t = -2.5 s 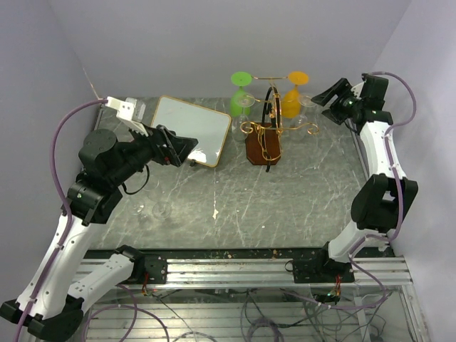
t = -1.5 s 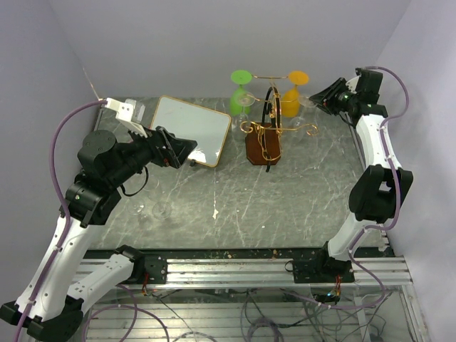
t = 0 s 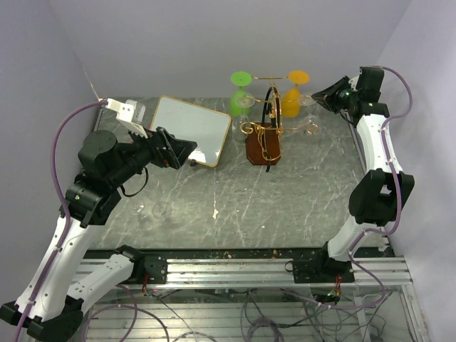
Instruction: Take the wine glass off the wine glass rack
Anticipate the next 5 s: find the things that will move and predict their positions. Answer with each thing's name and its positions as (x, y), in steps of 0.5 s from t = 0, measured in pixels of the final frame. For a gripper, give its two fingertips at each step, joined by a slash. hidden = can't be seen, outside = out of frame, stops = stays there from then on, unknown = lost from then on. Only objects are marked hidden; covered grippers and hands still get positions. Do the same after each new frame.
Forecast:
clear wine glass: (309, 118) (311, 117) (311, 115) (308, 113) (302, 114) (304, 115) (333, 111) (327, 99) (284, 109) (248, 120) (235, 123)
robot's left gripper: (174, 137)/(195, 143) (174, 139)/(195, 145) (174, 139)/(195, 145) (174, 140)/(195, 146) (173, 140)/(194, 146) (174, 140)/(195, 146) (175, 141)/(195, 146) (185, 138)/(202, 141) (204, 138)/(213, 137) (212, 135)/(213, 133) (213, 136)/(210, 134)
robot's right gripper: (312, 96)/(313, 97) (314, 95)/(314, 96) (315, 92)/(315, 93) (311, 89)/(312, 90) (300, 88)/(300, 89) (307, 90)/(308, 91) (340, 89)/(340, 90) (341, 81)/(341, 81) (309, 88)/(308, 89) (274, 95)/(273, 96) (268, 95)/(267, 96)

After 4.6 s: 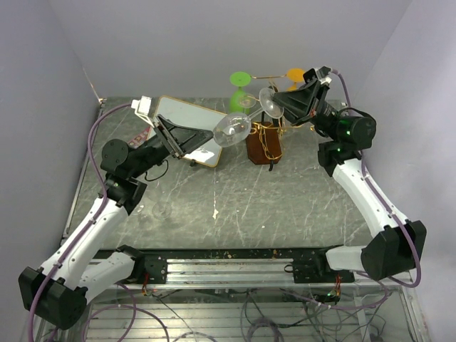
clear wine glass: (243, 122) (234, 123) (228, 124) (226, 128) (218, 141) (204, 167) (191, 189) (186, 196) (183, 200) stops
robot's left gripper: (212, 135)/(212, 133) (213, 137)/(209, 134) (210, 135)/(208, 134) (207, 136)/(207, 136) (206, 144)/(206, 144) (194, 170)/(195, 170) (187, 187)/(188, 187) (190, 189)/(191, 189) (191, 191)/(192, 191) (191, 199)/(191, 199) (185, 196)/(194, 197)
robot's right gripper: (273, 95)/(272, 95) (267, 96)/(266, 96) (266, 97)/(265, 98) (263, 104)/(258, 109) (304, 95)/(300, 111) (324, 94)/(331, 112) (330, 98)/(340, 116) (337, 101)/(350, 120) (341, 103)/(355, 122) stops

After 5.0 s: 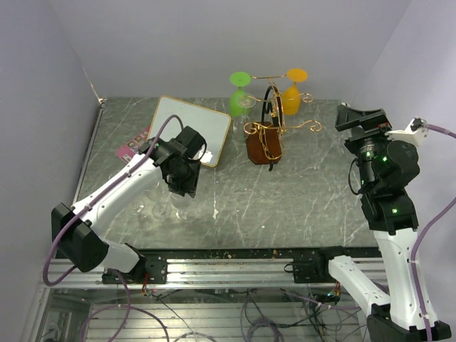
clear wine glass: (243, 120) (243, 120) (243, 120) (243, 120) (243, 120) (243, 120) hidden hidden hidden (232, 120) (231, 120)
robot's left gripper: (184, 195)/(194, 196) (175, 159)/(200, 160) (182, 145)/(208, 144) (176, 150)/(202, 149) stops
robot's right gripper: (342, 105)/(355, 125) (334, 112)/(350, 130) (312, 110)/(334, 121) (272, 107)/(291, 113) (229, 105)/(251, 99) (232, 111)/(245, 104) (229, 109)/(240, 101) (230, 106)/(240, 99) (235, 105)/(243, 100) (238, 101)/(241, 99) (239, 99)/(241, 98)

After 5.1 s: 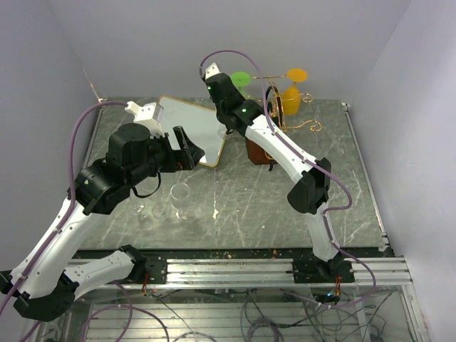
robot's left gripper: (179, 153)/(203, 151) (180, 153)/(204, 152) (180, 153)/(205, 152) (180, 153)/(205, 152) (183, 153)/(207, 151) (183, 153)/(207, 151) (183, 153)/(207, 151) (184, 153)/(208, 151) (186, 152)/(209, 150) (186, 152)/(208, 150) (169, 146)/(190, 143)
robot's right gripper: (239, 99)/(241, 97) (241, 97)/(243, 96) (242, 94)/(243, 94) (242, 90)/(243, 89) (238, 89)/(239, 88) (241, 85)/(242, 84) (245, 84)/(246, 83) (247, 87)/(247, 86) (253, 90)/(254, 89) (250, 91)/(251, 91) (255, 99)/(256, 99)

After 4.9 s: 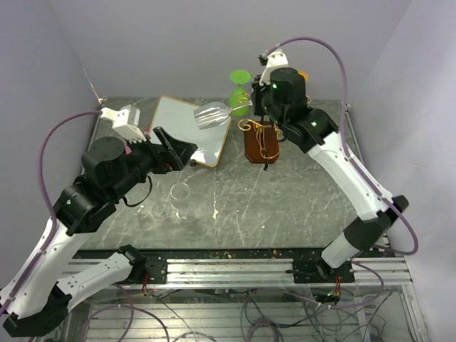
clear wine glass: (222, 113) (231, 134) (234, 144) (236, 142) (239, 148) (241, 160) (233, 175) (222, 189) (213, 201) (211, 202) (209, 204)
robot's left gripper: (174, 147)/(195, 145) (171, 141)/(188, 139) (194, 148)/(204, 147) (199, 151)/(209, 149) (216, 154)/(220, 153) (224, 158)/(224, 158) (224, 174)/(224, 175) (213, 188)/(214, 188) (205, 190)/(205, 190) (201, 194)/(202, 194) (200, 196)/(202, 196)
robot's right gripper: (252, 95)/(254, 95) (269, 120)/(270, 120) (269, 135)/(270, 135) (274, 131)/(275, 131) (272, 137)/(273, 137) (277, 142)/(292, 141) (302, 141)/(327, 141) stops

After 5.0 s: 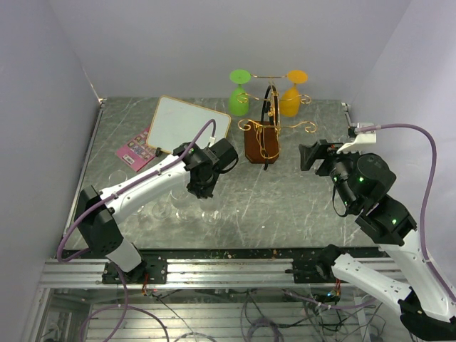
robot's left gripper: (200, 196)/(202, 196) (197, 188)/(207, 192) (188, 156)/(206, 160) (181, 139)/(209, 145) (171, 141)/(199, 146) (163, 148)/(190, 151) (162, 148)/(189, 151) (164, 149)/(190, 152) (169, 149)/(195, 152) stops
robot's right gripper: (301, 144)/(327, 143) (301, 144)/(327, 143) (299, 149)/(324, 148) (288, 140)/(313, 144) (286, 108)/(316, 117) (315, 75)/(339, 90) (321, 65)/(338, 83) (321, 69)/(333, 86) (307, 72)/(315, 85) (300, 72)/(306, 81) (301, 76)/(304, 82)

